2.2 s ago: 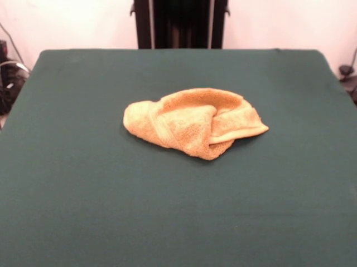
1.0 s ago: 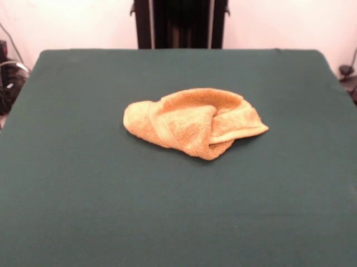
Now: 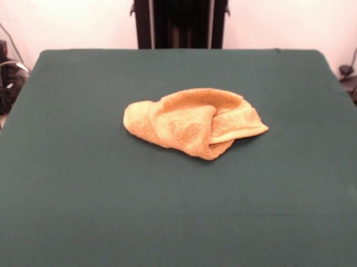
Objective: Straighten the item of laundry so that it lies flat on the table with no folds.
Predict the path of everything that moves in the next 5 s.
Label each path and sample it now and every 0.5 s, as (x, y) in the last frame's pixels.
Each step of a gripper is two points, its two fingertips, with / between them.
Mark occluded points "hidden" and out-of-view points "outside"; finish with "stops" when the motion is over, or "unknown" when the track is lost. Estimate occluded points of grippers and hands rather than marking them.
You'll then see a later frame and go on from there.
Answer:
gripper: outside outside outside (266, 2)/(243, 2) (251, 33)/(230, 32) (246, 38)/(227, 38) (244, 23)/(227, 24) (244, 21)/(227, 22) (247, 21)/(229, 22) (256, 25)/(237, 26) (260, 32)/(240, 33)

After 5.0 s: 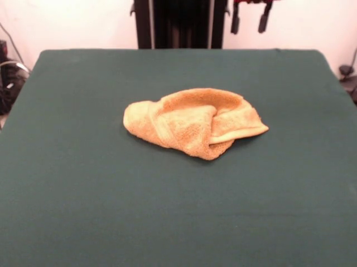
gripper: (260, 32)/(240, 33) (269, 34)/(247, 35) (268, 50)/(247, 51) (265, 58)/(244, 59) (264, 57)/(244, 58) (259, 65)/(240, 66) (253, 79)/(235, 80) (253, 81)/(235, 83) (250, 80)/(232, 81) (237, 77)/(217, 78) (235, 75)/(215, 75)

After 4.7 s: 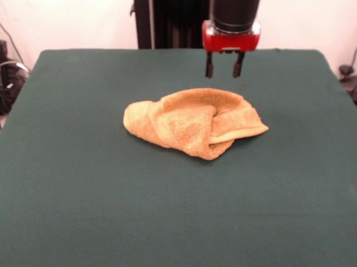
gripper: (235, 76)/(215, 76) (235, 74)/(215, 74) (231, 75)/(211, 75) (231, 75)/(211, 75) (232, 75)/(211, 75) (230, 94)/(210, 94) (225, 130)/(204, 130) (225, 138)/(203, 138) stops

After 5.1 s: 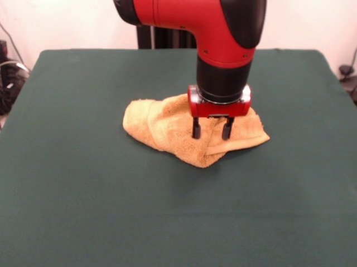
gripper: (224, 139)/(203, 139) (224, 139)/(203, 139) (224, 139)/(203, 139) (221, 140)/(199, 140) (215, 143)/(193, 143) (215, 143)/(193, 143) (215, 143)/(193, 143) (202, 116)/(180, 116) (168, 92)/(147, 90) (174, 90)/(154, 90) (182, 85)/(163, 84)

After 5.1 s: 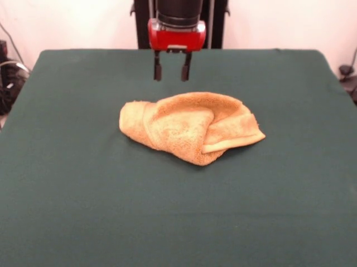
gripper: (184, 80)/(164, 79) (186, 62)/(165, 61) (183, 71)/(160, 70) (190, 71)/(166, 70) (194, 63)/(169, 62) (194, 52)/(169, 51) (195, 51)/(169, 50) (196, 51)/(170, 50) (195, 59)/(169, 58) (200, 77)/(174, 76) (202, 81)/(176, 80)

